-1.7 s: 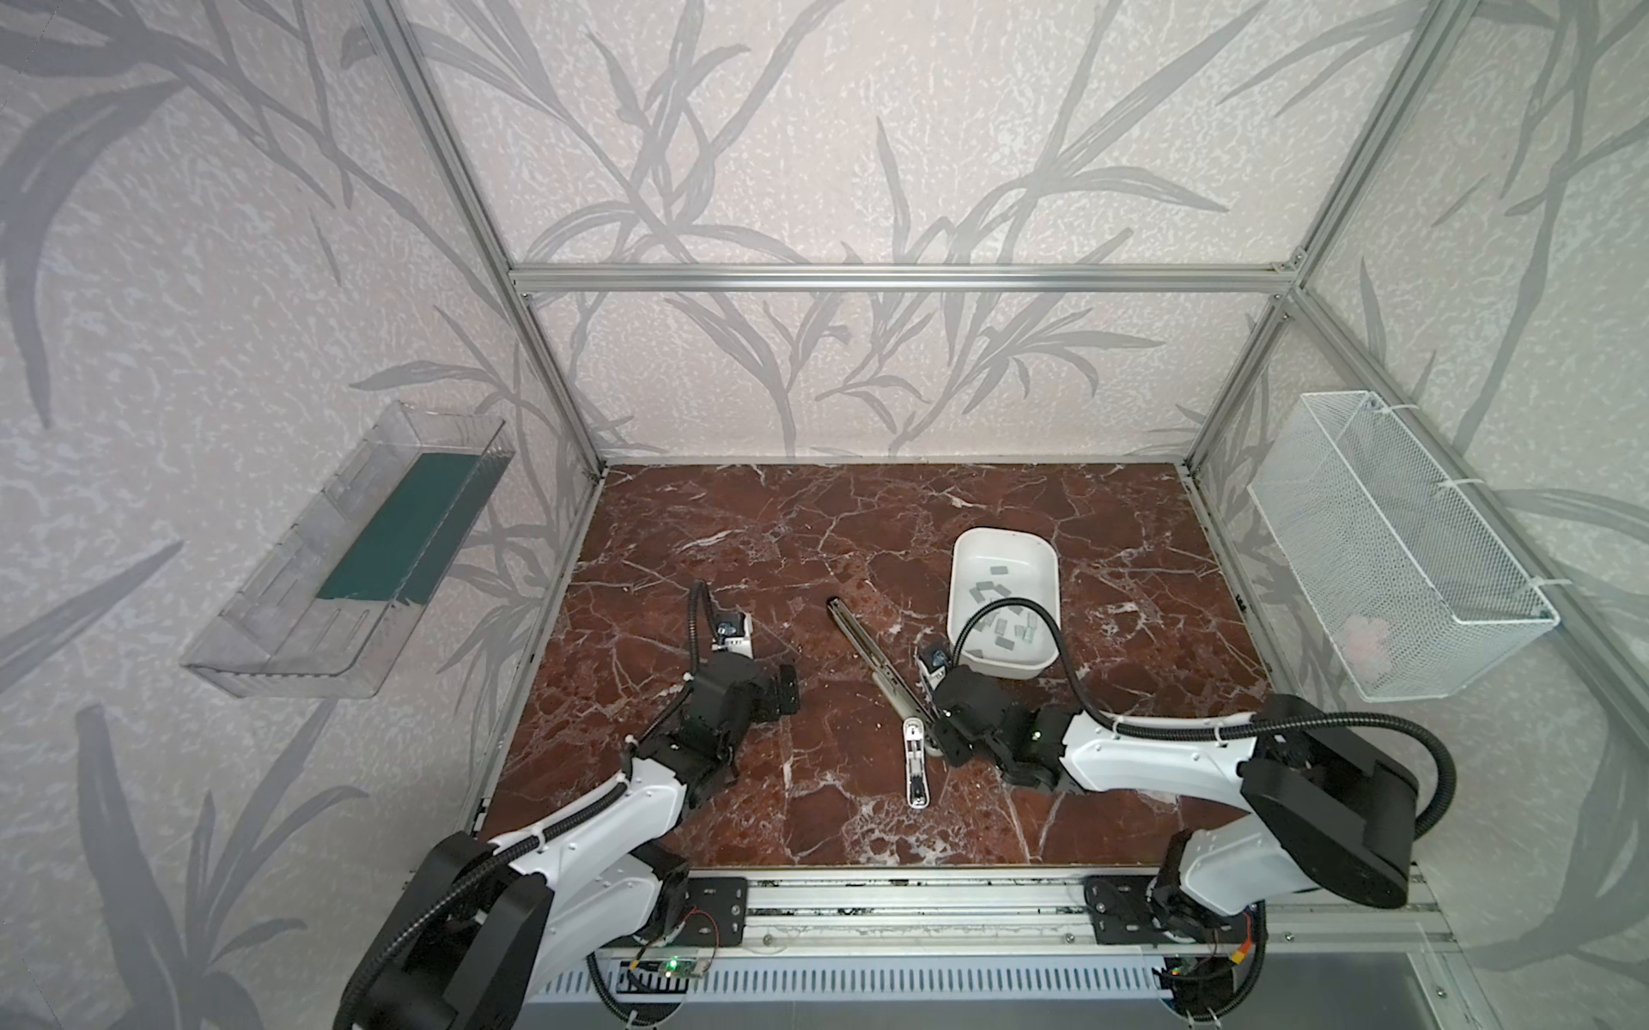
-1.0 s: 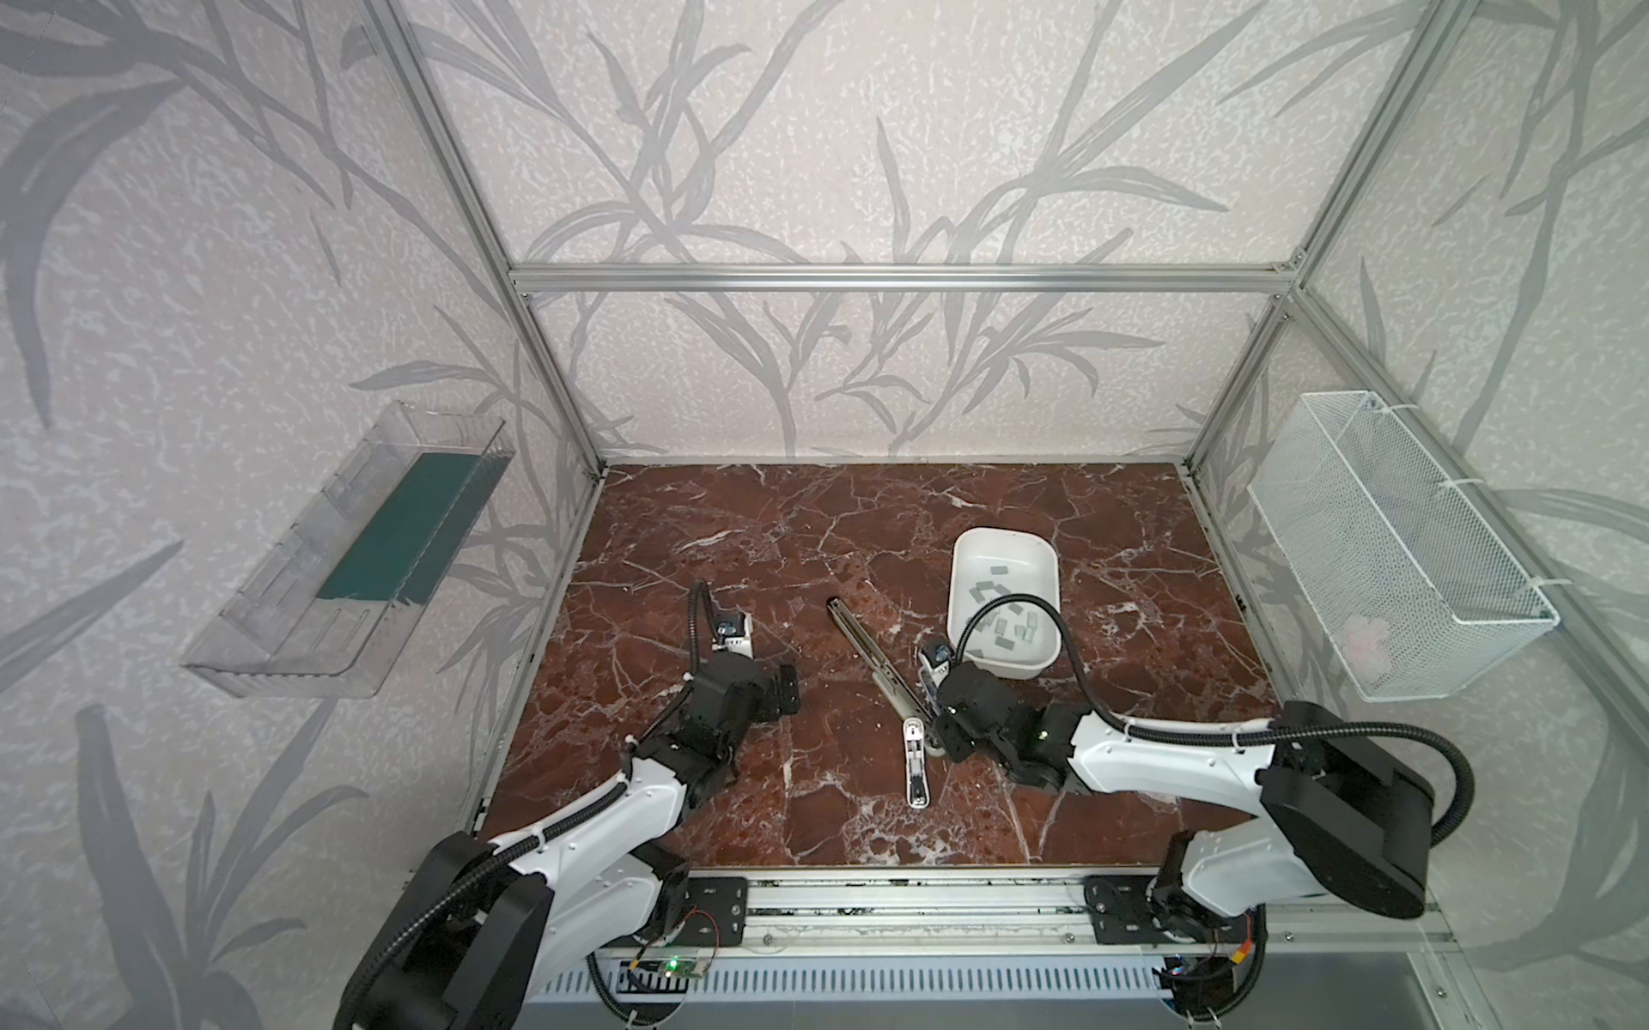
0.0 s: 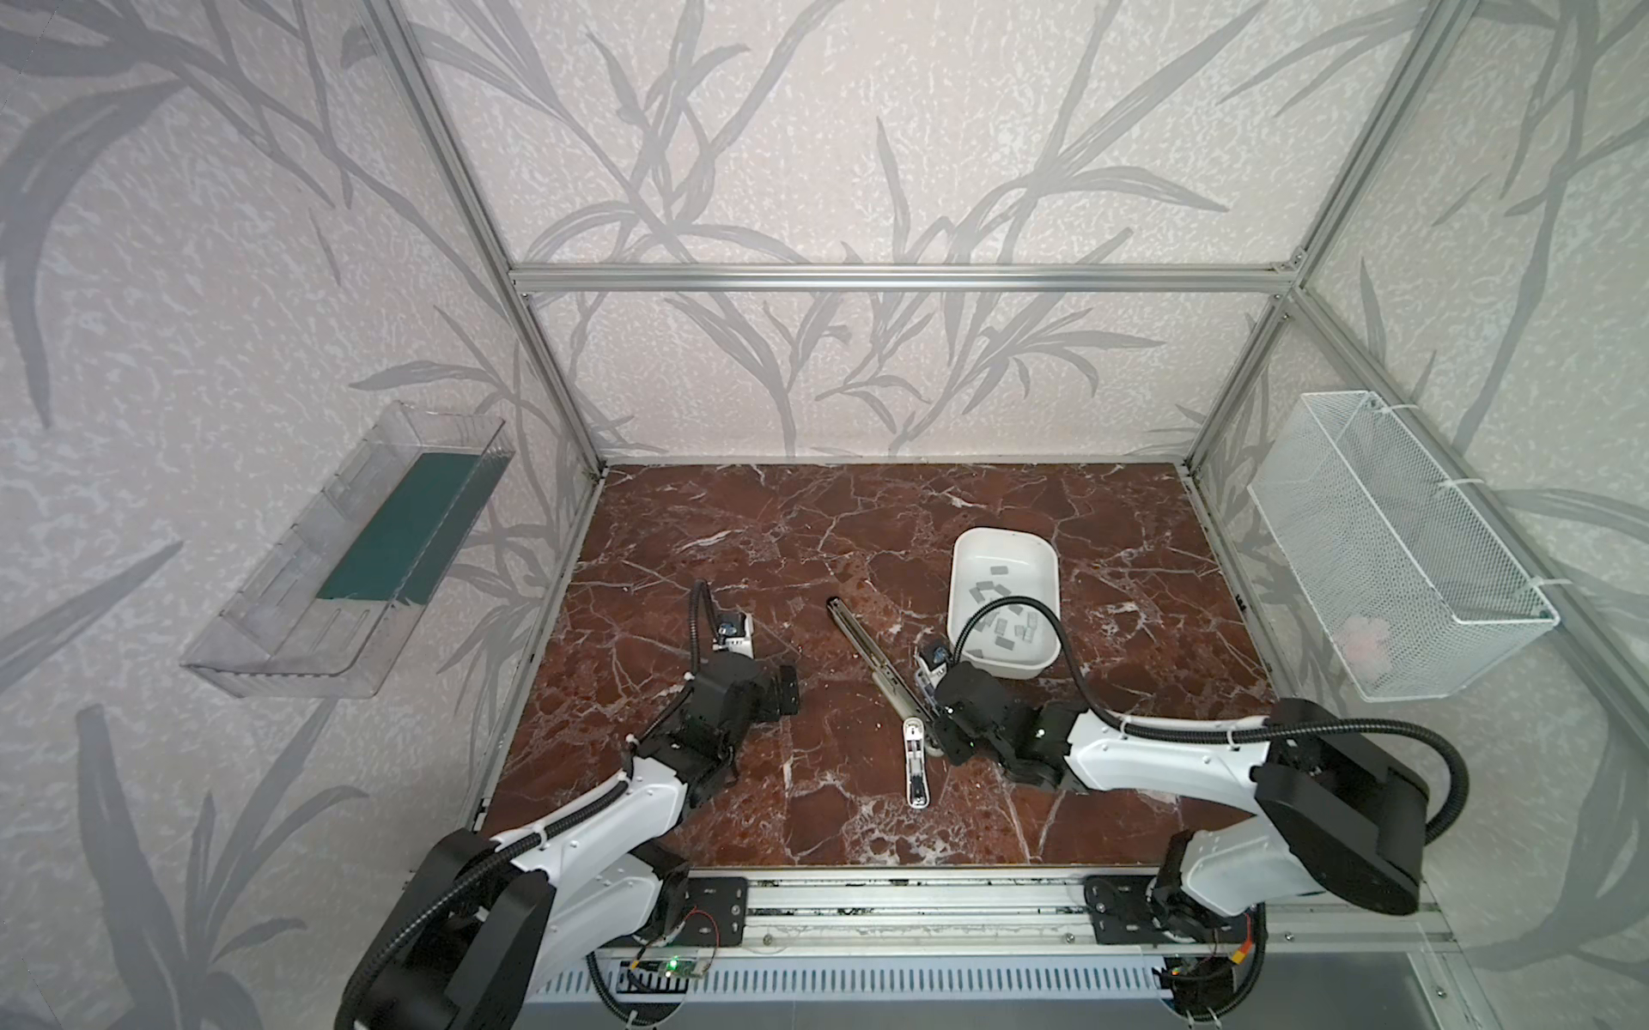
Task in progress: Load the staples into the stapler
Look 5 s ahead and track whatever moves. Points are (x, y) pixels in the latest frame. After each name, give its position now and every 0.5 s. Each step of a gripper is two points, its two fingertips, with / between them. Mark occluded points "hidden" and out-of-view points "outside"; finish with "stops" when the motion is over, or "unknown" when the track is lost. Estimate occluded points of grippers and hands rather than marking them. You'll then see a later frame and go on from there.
robot's left gripper: (727, 663)/(790, 662) (733, 665)/(796, 665) (775, 667)/(837, 674) (721, 650)/(788, 653) (723, 647)/(789, 655) (763, 654)/(822, 674) stops
robot's right gripper: (938, 708)/(944, 704) (928, 709)/(934, 705) (967, 684)/(973, 681) (941, 694)/(947, 689) stops

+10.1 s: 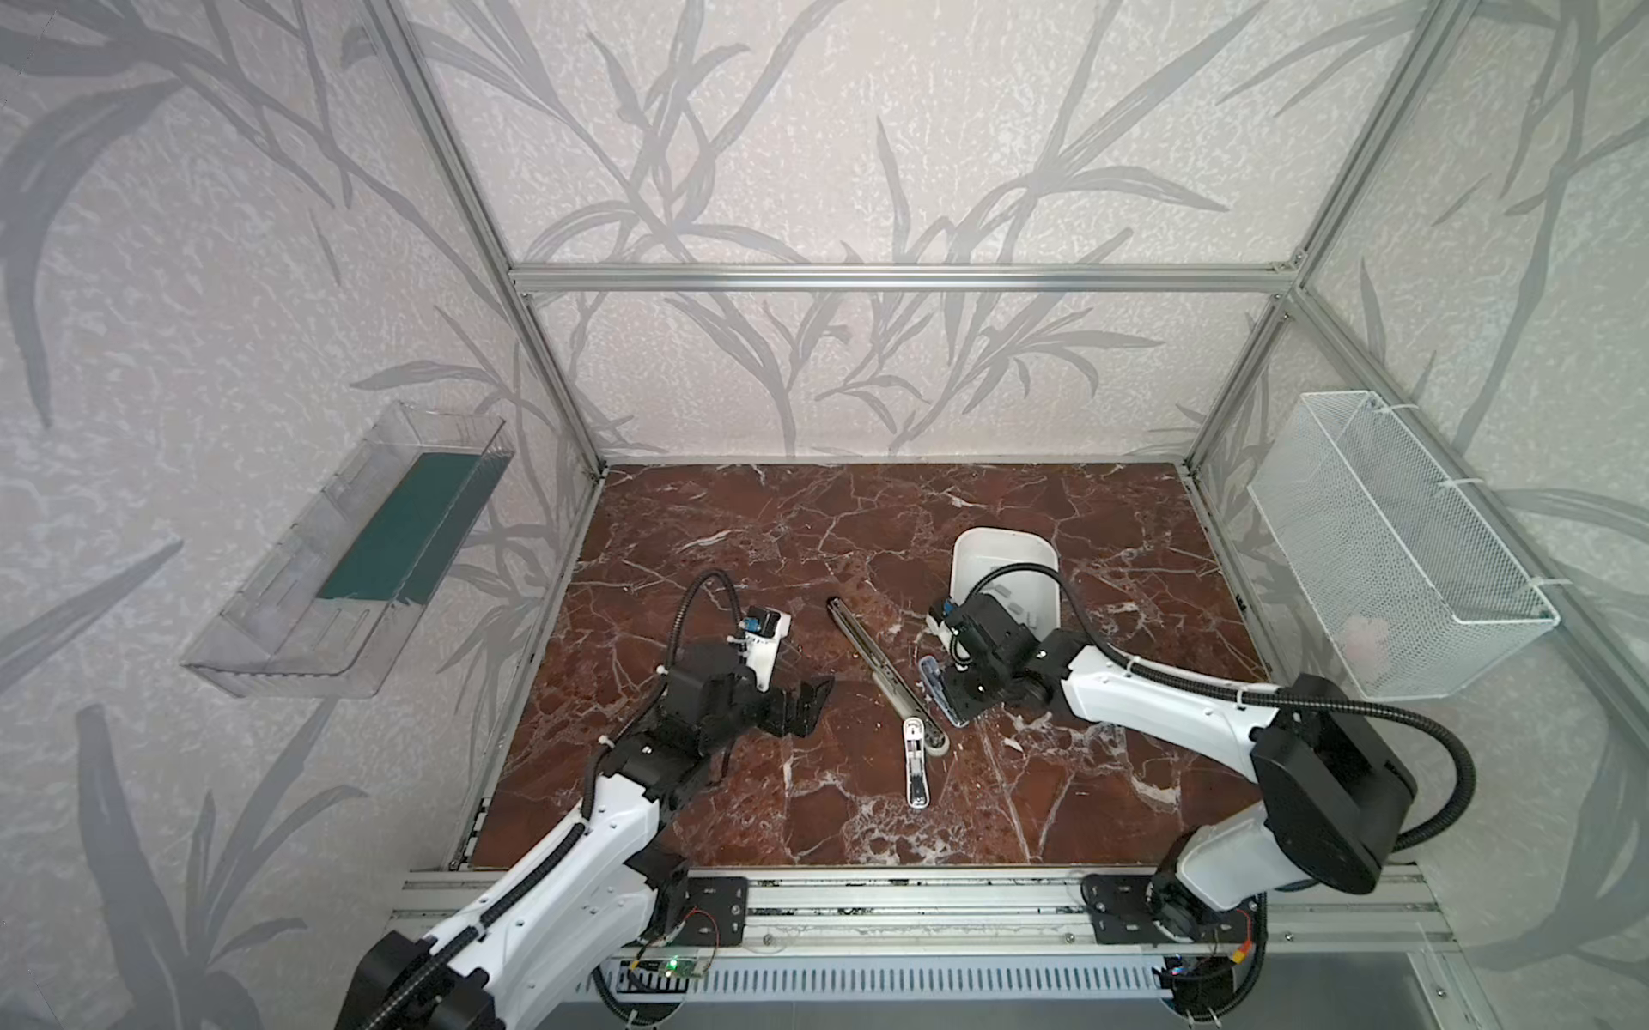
robot's right gripper: (948, 686)/(955, 682) (945, 705)/(953, 701) (945, 710)/(953, 705) (946, 713)/(953, 708) (947, 712)/(950, 710) (945, 712)/(949, 709) (944, 707)/(947, 706) (949, 690)/(952, 688) (986, 577)/(987, 577) (997, 577)/(1004, 577) (1000, 583)/(1012, 579)

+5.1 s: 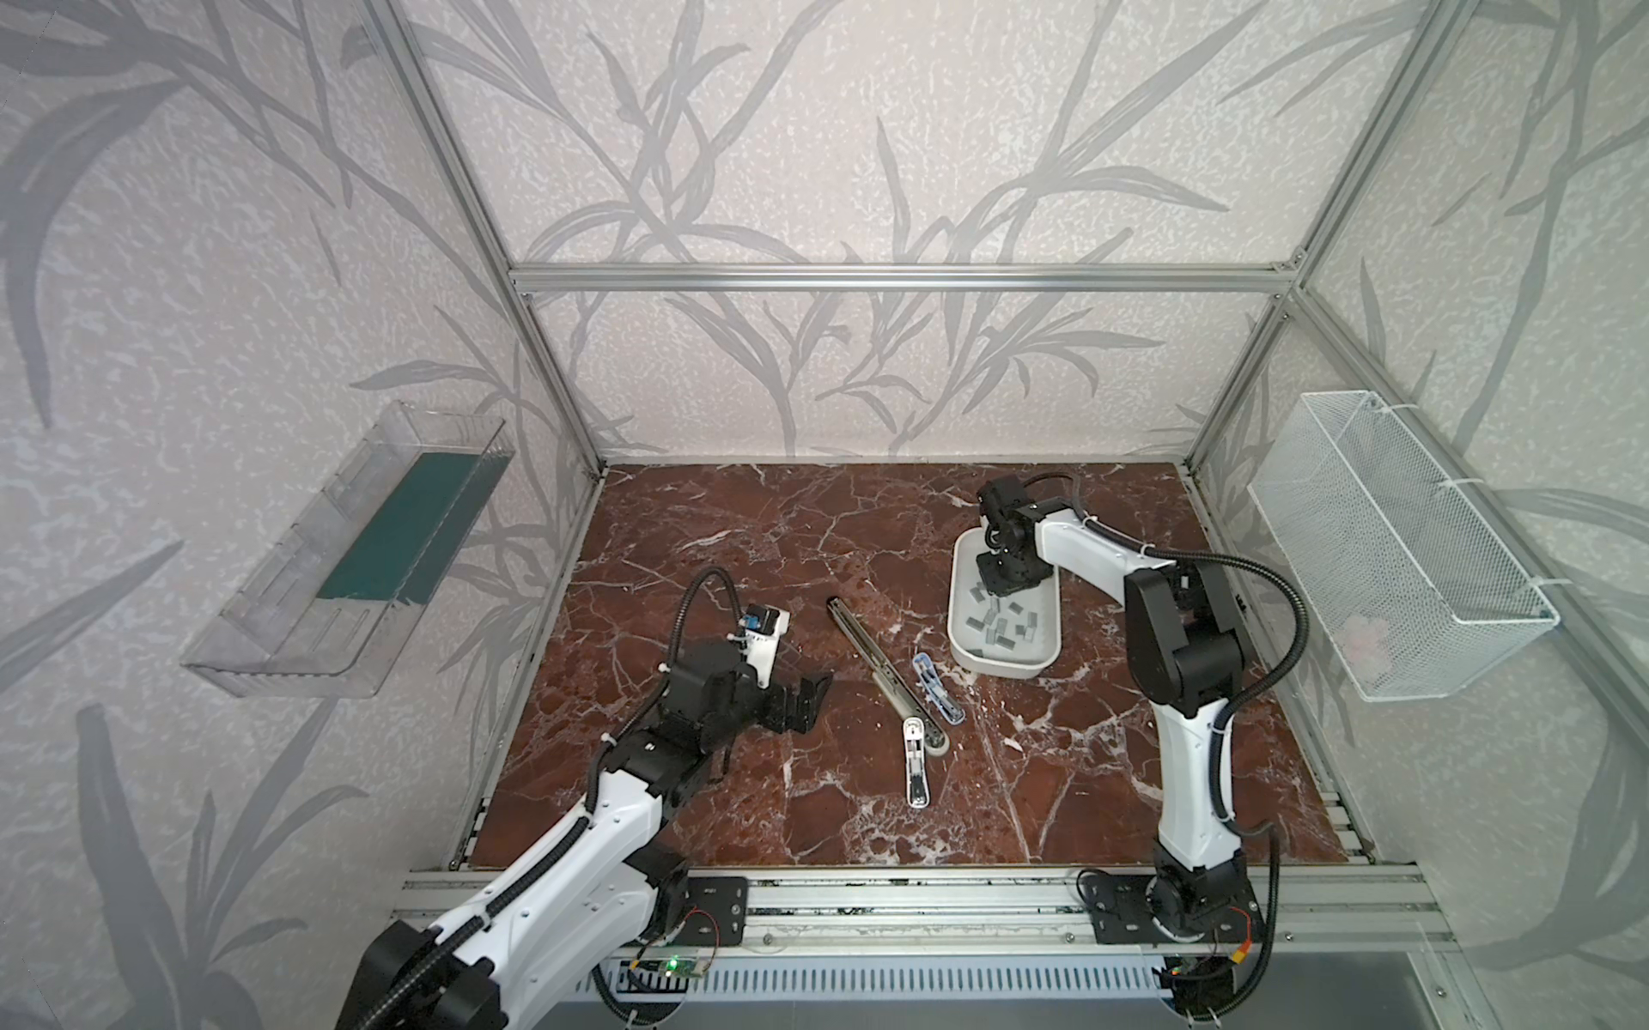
robot's right gripper: (1000, 585)/(1012, 581) (992, 589)/(1009, 584) (1001, 587)/(1012, 584) (998, 584)/(1009, 581) (1000, 584)/(1007, 583) (981, 590)/(987, 587) (952, 663)/(958, 659) (931, 687)/(936, 683) stops

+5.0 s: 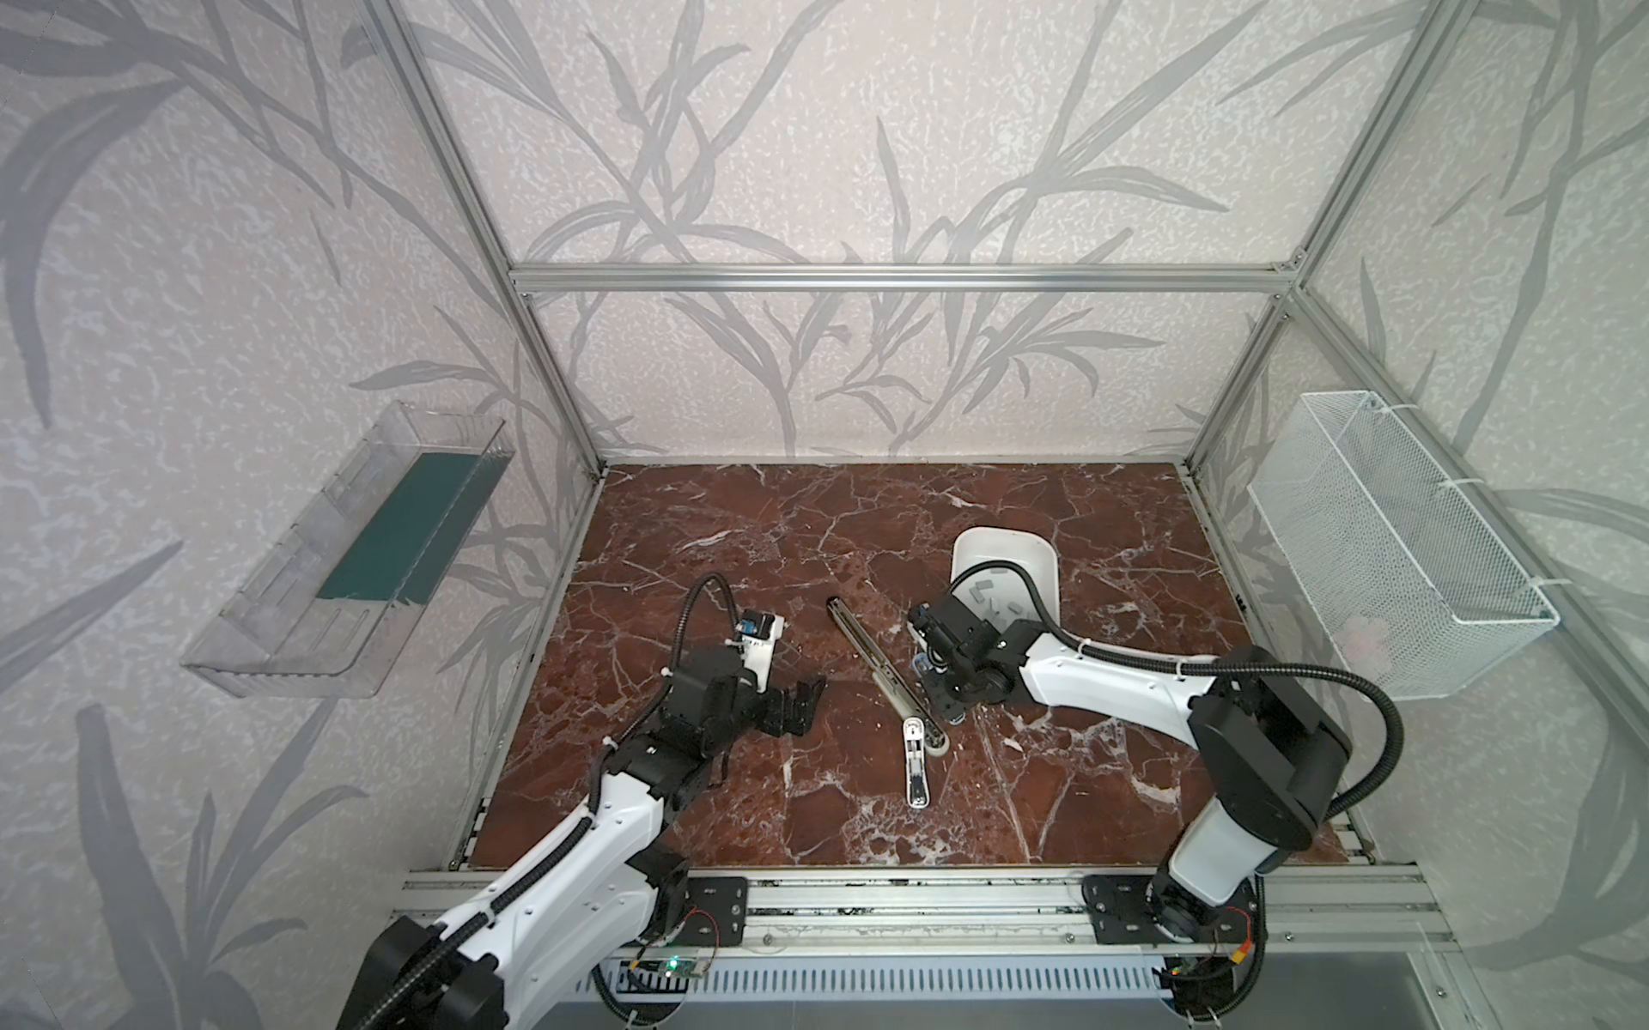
small blue stapler: (938, 688) (938, 688) (938, 688) (938, 688) (938, 688) (938, 688) (938, 688) (938, 690) (940, 708) (954, 729) (958, 731)
robot's right gripper: (939, 690)/(945, 686) (939, 690)/(945, 686) (938, 694)/(944, 690) (937, 687)/(943, 683) (937, 689)/(942, 685) (935, 694)/(940, 690) (936, 697)/(942, 693) (938, 699)/(944, 695) (959, 717)/(965, 713) (976, 739)/(982, 736) (970, 725)/(976, 721)

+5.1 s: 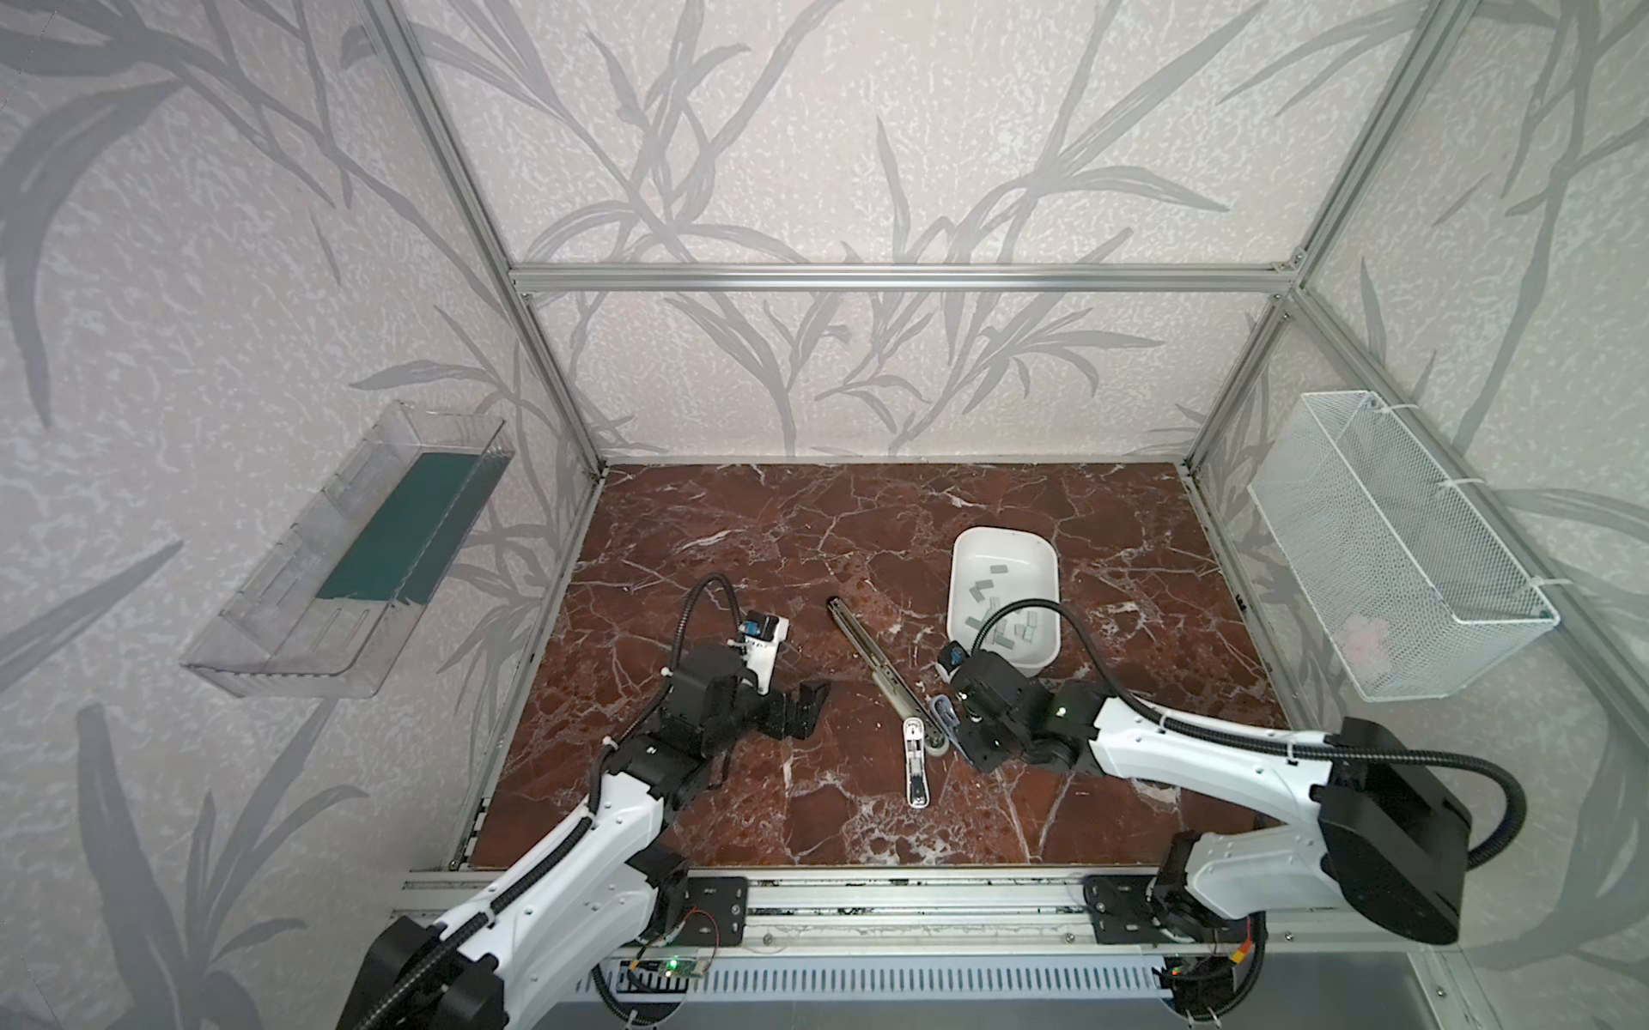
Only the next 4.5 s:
robot's right gripper: (967, 728)/(973, 723) (961, 732)/(967, 727) (985, 592)/(993, 590) (991, 579)/(997, 578) (998, 580)/(1016, 578) (985, 556)/(1011, 559) (994, 559)/(1021, 567) (988, 564)/(1015, 571) (1000, 575)/(1020, 580) (1002, 570)/(1024, 576)

